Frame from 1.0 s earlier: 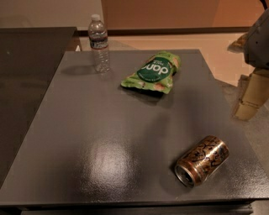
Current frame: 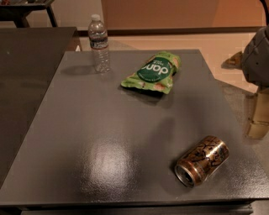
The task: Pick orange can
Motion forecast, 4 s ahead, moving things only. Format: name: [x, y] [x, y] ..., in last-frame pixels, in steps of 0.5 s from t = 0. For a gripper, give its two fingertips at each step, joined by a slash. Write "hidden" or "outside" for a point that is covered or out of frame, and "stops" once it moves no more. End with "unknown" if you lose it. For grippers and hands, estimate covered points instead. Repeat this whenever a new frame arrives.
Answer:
orange can: [202, 161] [202, 161] [202, 161] [202, 161] [202, 162] [199, 158] [197, 139] [195, 120] [194, 108]
robot gripper: [222, 66]/[253, 138] [209, 86]/[251, 167] [193, 107]/[244, 186] [184, 125]/[233, 193] [186, 144]/[214, 183] [187, 142]/[210, 176] [186, 123]/[208, 157] [185, 103]/[206, 138] [185, 91]/[205, 127]

